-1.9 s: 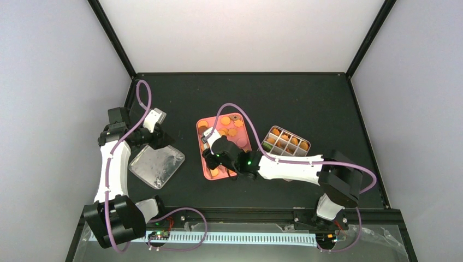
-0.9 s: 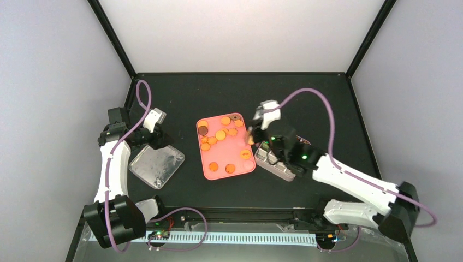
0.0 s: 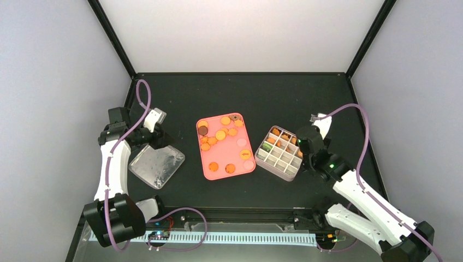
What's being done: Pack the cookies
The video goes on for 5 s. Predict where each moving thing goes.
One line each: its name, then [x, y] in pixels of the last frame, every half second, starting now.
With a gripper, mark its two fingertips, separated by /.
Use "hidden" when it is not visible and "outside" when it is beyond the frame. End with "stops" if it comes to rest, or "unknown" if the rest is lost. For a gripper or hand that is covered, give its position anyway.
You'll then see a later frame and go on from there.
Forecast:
metal serving tongs: [305, 142] [305, 140] [305, 139] [305, 139] [305, 137] [305, 136] [296, 133] [274, 133] [229, 147] [219, 154] [224, 155]
round orange cookie: [300, 153] [301, 152] [301, 151] [300, 153] [301, 150] [302, 147] hidden hidden [302, 143] stops
robot's right gripper: [309, 125]/[317, 127] [307, 122]/[316, 124] [308, 121]/[317, 124] [307, 119]/[316, 121] [310, 118]/[319, 120] [307, 121]/[316, 123] [305, 121]/[313, 123] [272, 119]/[280, 118] [217, 141]/[225, 136] [211, 145]/[219, 140] [219, 149]/[226, 144]

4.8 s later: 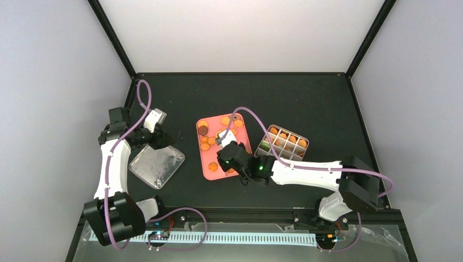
metal serving tongs: [223, 156] [227, 153] [232, 147] [235, 145] [234, 146] [232, 147] [234, 145] [243, 137] [255, 132] [260, 134] [266, 136]
round orange cookie: [230, 169] [234, 167] [236, 165] [237, 165] [236, 165] [234, 166] [235, 163] [241, 153] [250, 146] [256, 149] [262, 152]
robot's right gripper: [217, 149]/[225, 144] [221, 145]/[226, 142] [228, 136]/[233, 133] [230, 135]/[238, 132] [228, 138]/[235, 135] [224, 142]/[231, 138] [226, 140]/[232, 137] [234, 131]/[240, 128] [262, 120]/[269, 119] [269, 127]/[276, 126] [267, 126]/[274, 125]

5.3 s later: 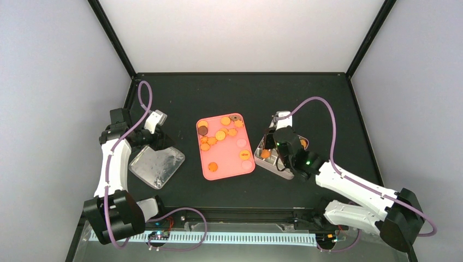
metal serving tongs: [270, 137] [270, 135] [268, 133] [266, 131] [264, 129] [250, 134] [219, 146] [207, 150] [208, 150] [211, 147] [211, 146]
round orange cookie: [265, 153] [268, 153] [270, 153] [273, 153] [275, 152] [276, 152] hidden hidden hidden hidden hidden
robot's right gripper: [266, 125]/[273, 124] [275, 120]/[282, 120] [274, 121]/[281, 120] [275, 120]/[284, 120] [275, 120]/[284, 119] [236, 127]/[243, 124] [202, 143]/[208, 137] [200, 147]/[206, 141] [200, 146]/[204, 142] [205, 139]/[209, 136] [206, 140]/[213, 135]

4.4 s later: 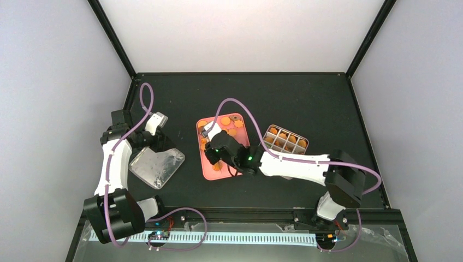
metal serving tongs: [211, 148] [211, 146] [210, 145] [209, 145] [213, 146] [217, 144] [234, 143] [254, 144] [273, 142] [281, 141] [282, 143]
round orange cookie: [217, 166] [217, 166] [216, 166] [216, 166] [217, 166] [220, 164] [235, 162] [251, 165] [268, 168] [276, 168] [277, 171]
robot's right gripper: [205, 141]/[209, 138] [206, 140]/[212, 135] [204, 139]/[211, 134] [203, 139]/[210, 134] [206, 140]/[212, 136] [210, 137]/[215, 134] [227, 131]/[233, 128] [253, 136]/[259, 134] [271, 129]/[277, 128] [279, 125]/[285, 125] [278, 125]/[284, 125]

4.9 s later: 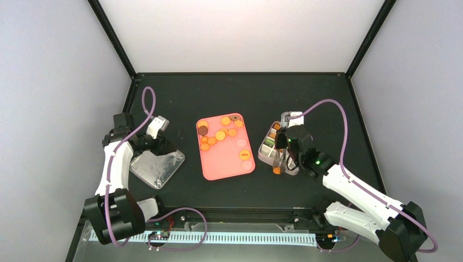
metal serving tongs: [281, 143] [282, 144] [282, 143] [271, 146] [258, 150] [240, 145] [222, 139] [214, 135] [217, 134] [216, 134] [211, 134]
robot's left gripper: [169, 137]/[177, 143] [169, 137]/[177, 143] [169, 137]/[177, 143] [169, 138]/[177, 143] [175, 138]/[181, 144] [194, 141]/[197, 151] [203, 142]/[205, 151] [205, 142]/[207, 150] [200, 143]/[204, 154] [205, 138]/[208, 145] [205, 139]/[208, 146]
robot's right gripper: [279, 125]/[284, 125] [278, 126]/[283, 125] [278, 125]/[283, 124] [275, 133]/[279, 132] [252, 135]/[256, 133] [217, 121]/[221, 119] [209, 118]/[213, 116] [204, 117]/[208, 116] [215, 113]/[219, 112] [207, 115]/[211, 114] [205, 114]/[210, 113]

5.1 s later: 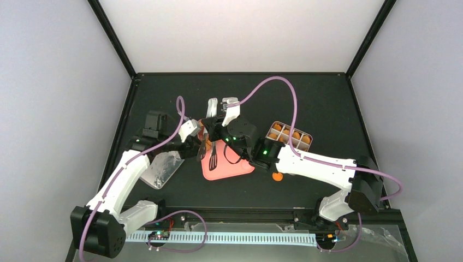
metal serving tongs: [211, 134] [219, 131] [216, 132] [216, 134] [220, 139] [221, 140] [215, 126] [215, 118] [214, 118] [222, 119] [221, 120]
robot's left gripper: [204, 138]/[208, 147] [202, 137]/[207, 151] [207, 137]/[210, 145] [209, 142]/[209, 142] [210, 146]/[210, 146] [212, 148]/[212, 148] [214, 137]/[214, 137] [213, 131]/[213, 132] [212, 132]/[212, 132] [200, 124]/[205, 130] [164, 123]/[175, 127]
robot's right gripper: [206, 114]/[210, 113] [216, 110]/[221, 109] [211, 110]/[216, 109] [205, 110]/[216, 108] [215, 120]/[227, 114] [210, 126]/[217, 118] [199, 109]/[210, 102] [206, 109]/[215, 103] [208, 112]/[214, 108] [216, 115]/[223, 111] [212, 117]/[222, 112]

